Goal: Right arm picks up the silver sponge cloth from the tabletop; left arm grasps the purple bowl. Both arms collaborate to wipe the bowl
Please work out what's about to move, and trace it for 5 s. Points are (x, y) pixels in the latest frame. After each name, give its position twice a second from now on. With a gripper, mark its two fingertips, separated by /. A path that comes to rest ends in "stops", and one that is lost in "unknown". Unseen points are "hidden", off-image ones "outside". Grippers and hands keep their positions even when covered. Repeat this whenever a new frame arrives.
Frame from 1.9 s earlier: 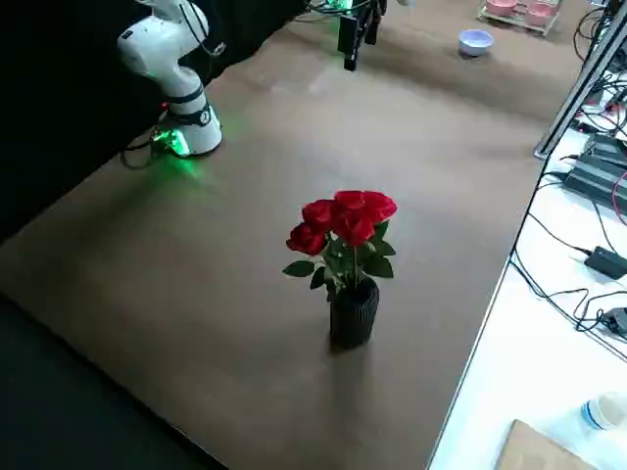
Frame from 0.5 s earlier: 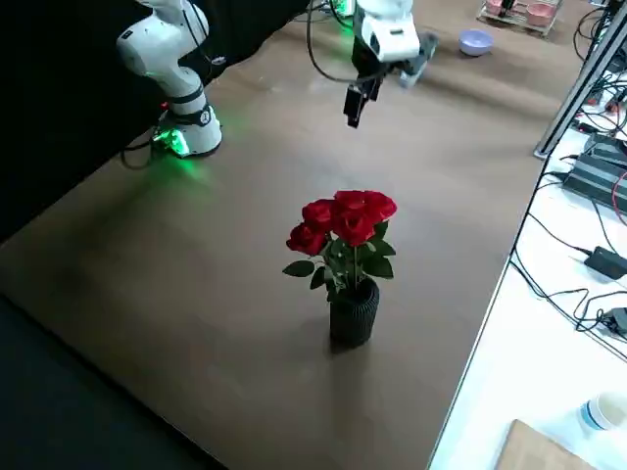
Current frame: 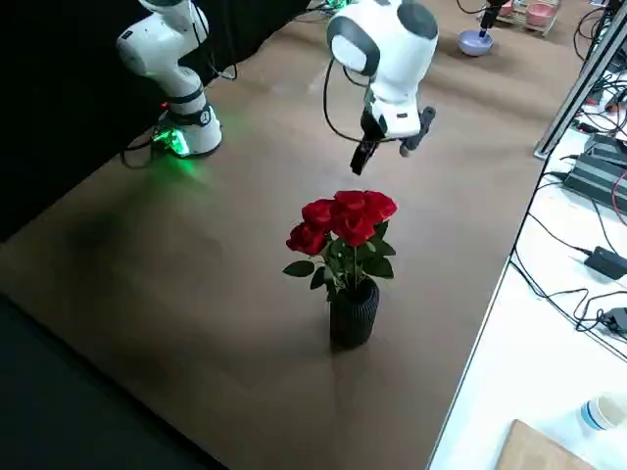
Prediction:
purple bowl: (475, 42) (475, 42) (475, 42) (474, 43) (472, 45) (459, 56) (426, 82) hidden hidden hidden (409, 113)
silver sponge cloth: hidden hidden hidden hidden hidden hidden hidden hidden (378, 131) (390, 115) (403, 100)
left gripper: (356, 173)/(372, 148) (352, 195)/(369, 170) (348, 217)/(366, 193) (347, 229)/(362, 209) (349, 225)/(358, 213) (351, 221)/(356, 215) (351, 221)/(356, 215) (362, 183)/(367, 177) (378, 136)/(383, 130) (389, 120)/(394, 114) (401, 104)/(405, 99)
right gripper: (481, 37)/(488, 27) (480, 37)/(486, 30) (480, 37)/(483, 32) (478, 38)/(481, 34) (476, 39)/(479, 35) (463, 49)/(466, 45) (431, 75)/(433, 70) (418, 92)/(421, 87) (413, 103)/(416, 98) stops

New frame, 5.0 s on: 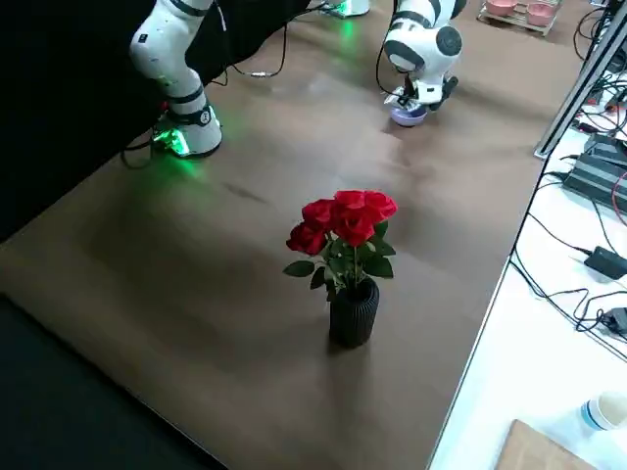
purple bowl: (409, 113) (407, 112) (407, 111) (407, 111) (407, 111) (407, 111) (408, 112) (409, 112) hidden hidden (472, 45)
silver sponge cloth: (403, 100) (404, 106) (407, 109) (410, 110) (413, 111) (406, 106) (402, 103) (400, 102) (393, 102) (363, 138) (330, 189)
left gripper: (401, 104)/(405, 99) (399, 113)/(404, 108) (401, 115)/(406, 110) (404, 115)/(409, 110) (407, 115)/(412, 111) (401, 111)/(406, 106) (398, 109)/(403, 104) (398, 109)/(403, 105) (393, 112)/(398, 106) (365, 148)/(369, 142) (331, 198)/(336, 192)
right gripper: (413, 104)/(416, 99) (412, 103)/(415, 98) (411, 103)/(414, 98) (411, 102)/(414, 97) (411, 102)/(414, 97) (412, 102)/(415, 98) (413, 103)/(416, 98) (414, 104)/(417, 99) (424, 92)/(427, 87) (451, 61)/(454, 57) (476, 37)/(479, 33)

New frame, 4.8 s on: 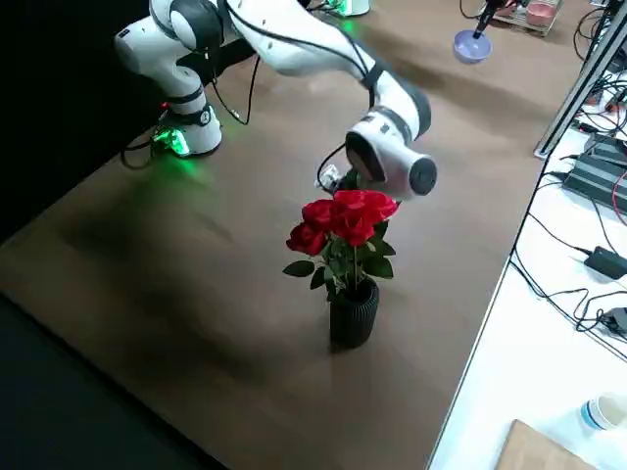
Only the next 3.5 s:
silver sponge cloth: (333, 183) (326, 198) (329, 203) stops
left gripper: (333, 193)/(338, 187) (328, 206)/(333, 200) (330, 208)/(341, 192) (333, 193)/(348, 169) (335, 145)/(353, 120) (337, 97)/(359, 71) (337, 74)/(360, 48) (335, 74)/(358, 47)
right gripper: (475, 38)/(478, 34) (478, 35)/(481, 31) (484, 33)/(487, 29) (488, 32)/(491, 27) outside outside outside outside

